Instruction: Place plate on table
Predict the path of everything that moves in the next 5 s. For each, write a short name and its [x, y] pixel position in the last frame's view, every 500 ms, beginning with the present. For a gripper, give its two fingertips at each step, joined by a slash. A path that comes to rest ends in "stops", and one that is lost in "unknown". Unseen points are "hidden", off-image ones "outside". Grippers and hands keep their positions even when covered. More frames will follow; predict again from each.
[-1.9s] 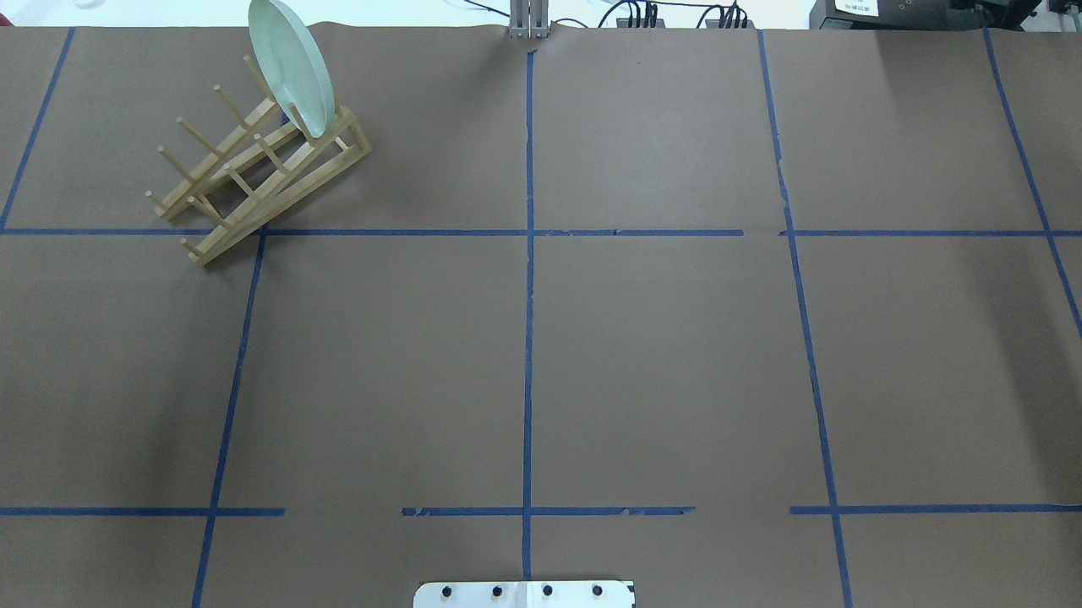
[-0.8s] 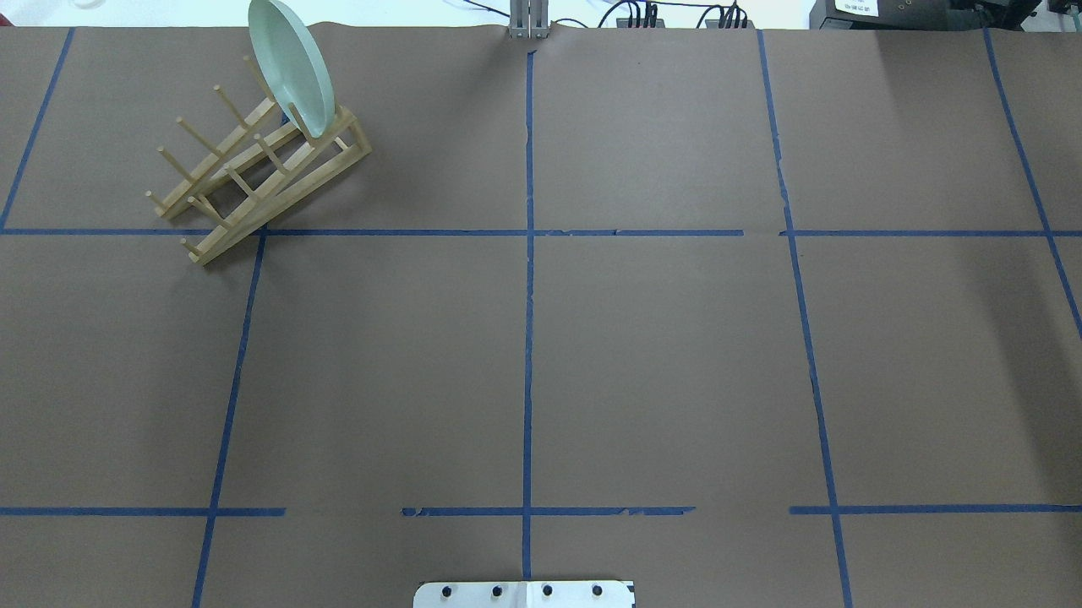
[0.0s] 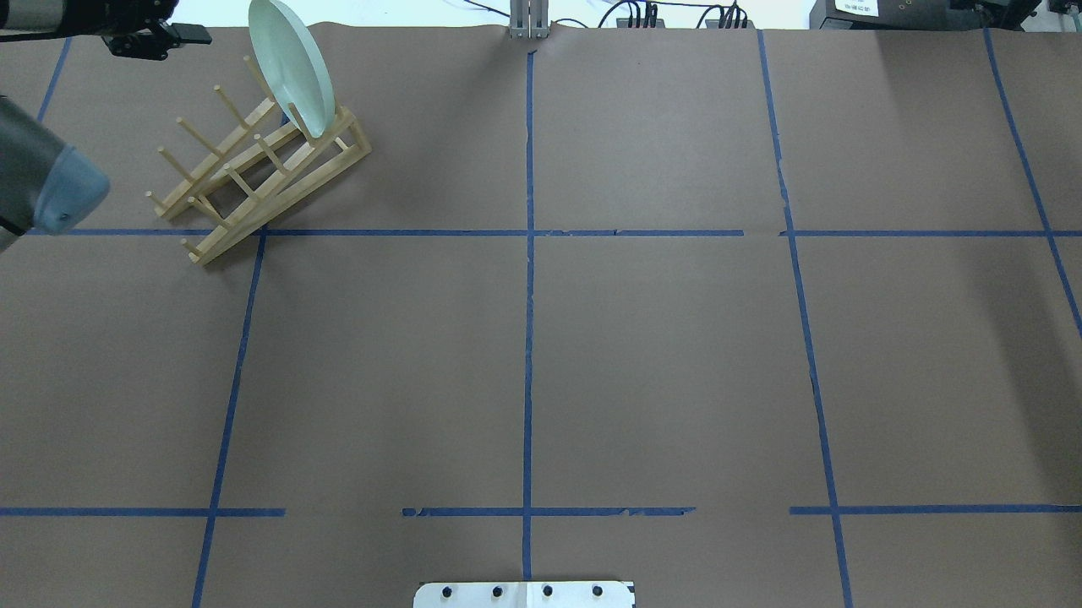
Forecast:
pale green plate: [291, 66] [291, 66] [291, 66] [291, 66] [288, 58] [283, 48] [251, 26] [215, 7] [208, 40] [291, 178] [330, 304]
black robot gripper: [211, 39]/[205, 27] [251, 34]/[245, 22] [282, 33]/[274, 19] [291, 31]/[299, 12] [290, 21]/[303, 6] [284, 8]/[297, 1] outside outside outside [322, 135]/[336, 131] [371, 274]/[377, 268]

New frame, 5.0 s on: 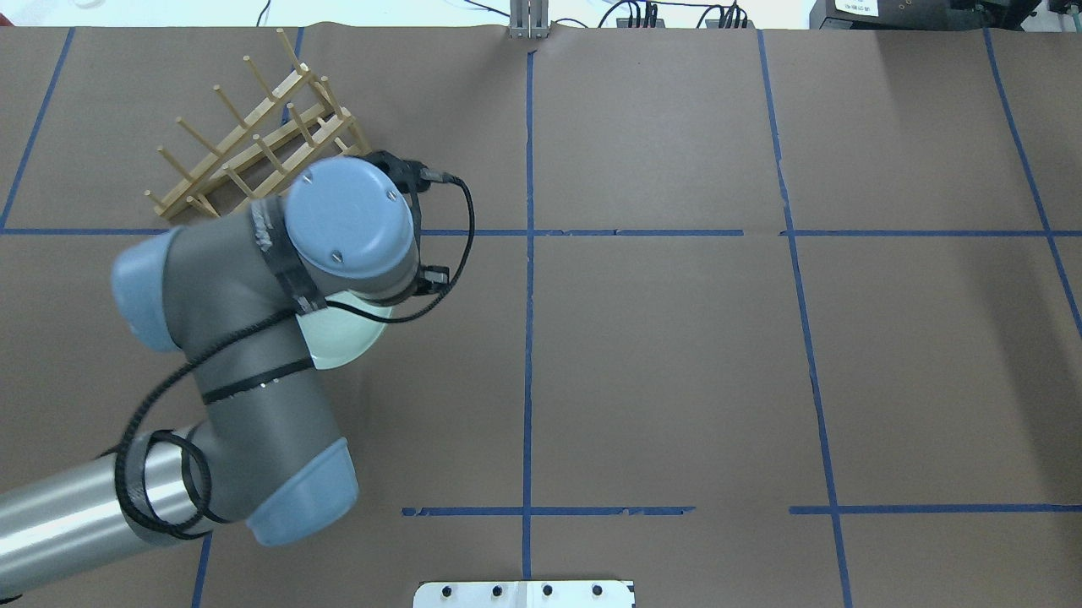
pale green plate: [330, 301] [332, 332] [334, 364] stops
black robot gripper: [370, 270]/[377, 265] [376, 304]/[382, 297] [381, 338]/[386, 330] outside outside outside outside outside outside outside outside

